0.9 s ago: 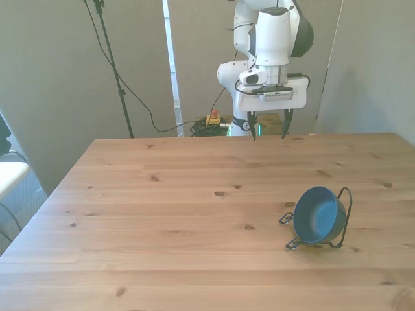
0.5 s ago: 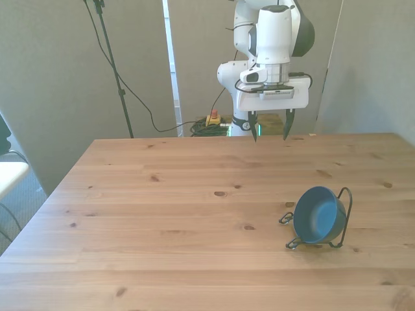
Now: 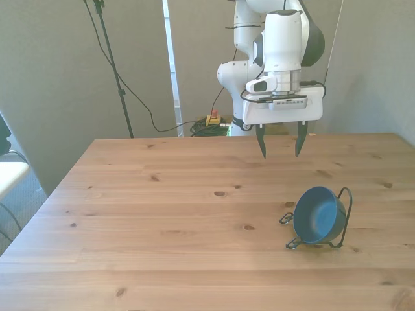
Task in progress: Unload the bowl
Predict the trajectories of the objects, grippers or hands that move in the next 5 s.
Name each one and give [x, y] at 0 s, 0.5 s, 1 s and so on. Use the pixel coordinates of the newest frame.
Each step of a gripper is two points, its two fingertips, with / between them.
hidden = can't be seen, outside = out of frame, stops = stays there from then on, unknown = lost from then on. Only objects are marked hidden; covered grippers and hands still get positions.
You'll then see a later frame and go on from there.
blue bowl: [320, 215] [320, 215] [320, 215] [320, 215] [320, 215] [320, 215] [320, 215] [320, 215] [314, 212] [310, 194] [292, 176]
gripper: [266, 155]/[295, 153] [273, 173]/[306, 170] [294, 190]/[326, 182] [299, 188]/[329, 178] [309, 192]/[336, 178] [310, 200]/[335, 184] [315, 198]/[335, 184] [322, 202]/[331, 195] [327, 195]/[327, 195] [330, 184]/[330, 184] [308, 155]/[308, 155]

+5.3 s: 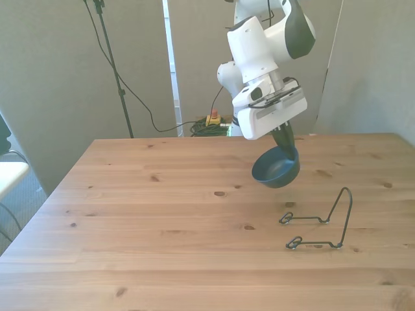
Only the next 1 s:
blue bowl: [276, 167] [254, 167] [243, 166]
gripper: [289, 158]/[289, 158] [265, 160]/[265, 160] [254, 160]/[254, 160]

